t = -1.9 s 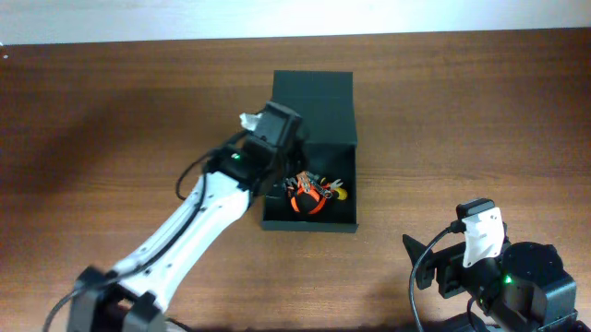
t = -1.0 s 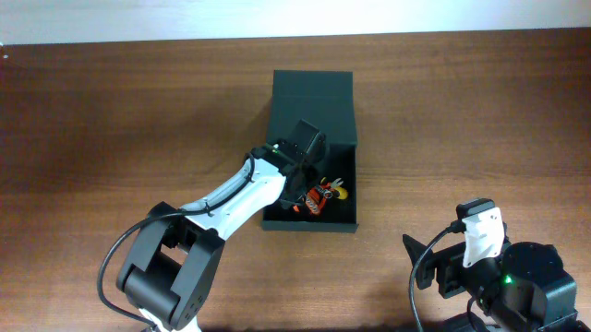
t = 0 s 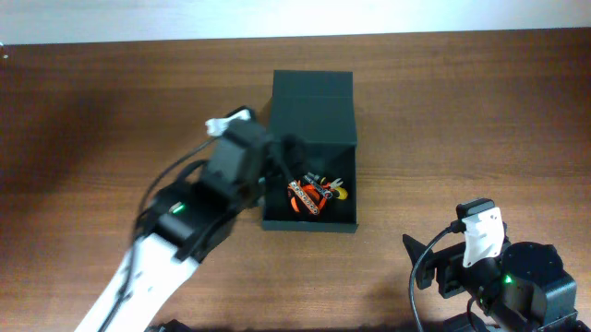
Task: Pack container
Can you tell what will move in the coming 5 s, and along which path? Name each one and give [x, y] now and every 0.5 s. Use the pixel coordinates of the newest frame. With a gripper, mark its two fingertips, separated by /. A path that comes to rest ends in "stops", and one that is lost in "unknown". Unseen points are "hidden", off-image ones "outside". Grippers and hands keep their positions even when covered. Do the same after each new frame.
robot's left gripper: [256, 168]/[299, 147] [174, 178]/[223, 161] [146, 177]/[198, 159] [146, 177]/[198, 160] [161, 161]/[204, 146] [212, 119]/[212, 119] [239, 124]/[239, 124] [251, 137]/[251, 137] [262, 144]/[262, 144] [265, 137]/[265, 137] [273, 130]/[273, 130]
robot's right gripper: [405, 237]/[456, 218] [405, 237]/[456, 218] [406, 237]/[456, 219] [405, 237]/[456, 218] [405, 198]/[458, 183] [421, 119]/[422, 119] [396, 134]/[396, 134] [383, 139]/[383, 139] [373, 138]/[373, 138] [356, 136]/[356, 136] [352, 125]/[352, 125]

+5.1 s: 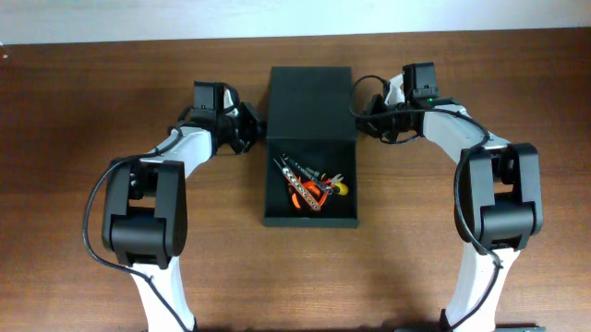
dark box with hinged lid: [311, 148] [312, 131] [314, 115] [310, 134] [308, 169] [307, 183] stops
robot's left gripper: [273, 125]/[273, 125] [273, 109]/[273, 109] [274, 102]/[274, 102] [268, 112]/[268, 112] [260, 112]/[260, 112] [253, 133]/[253, 133] [230, 126]/[269, 122] [211, 125]/[255, 125] [157, 172]/[216, 182] [169, 240]/[223, 253] [173, 260]/[226, 277]
robot's right gripper: [351, 121]/[351, 121] [349, 110]/[349, 110] [349, 104]/[349, 104] [354, 110]/[354, 110] [358, 119]/[358, 119] [356, 147]/[356, 147] [343, 147]/[376, 148] [370, 150]/[407, 142] [423, 203]/[472, 169] [412, 298]/[458, 258] [410, 322]/[458, 279]

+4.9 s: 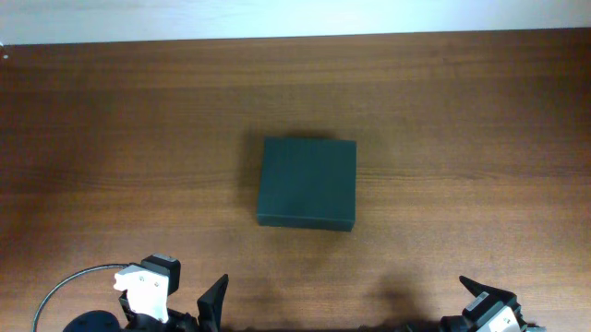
robot's left gripper: [173, 260]/[226, 277] [173, 260]/[226, 277] [140, 252]/[198, 256] [130, 248]/[186, 241] [146, 247]/[196, 240] [152, 244]/[200, 238] stops
robot's right gripper: [410, 322]/[458, 279] [410, 322]/[458, 279] [410, 322]/[458, 279] [410, 321]/[457, 279] [410, 322]/[457, 279] [410, 322]/[457, 279] [410, 322]/[457, 279] [410, 324]/[456, 281] [410, 280]/[458, 244] [400, 252]/[444, 226] [407, 242]/[453, 230]

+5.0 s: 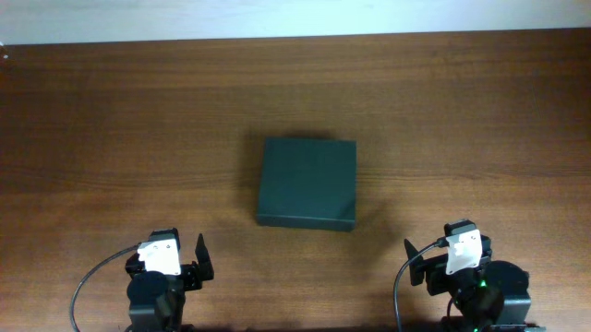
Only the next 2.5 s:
robot's right gripper: [407, 242]/[453, 229] [400, 248]/[443, 238] stops

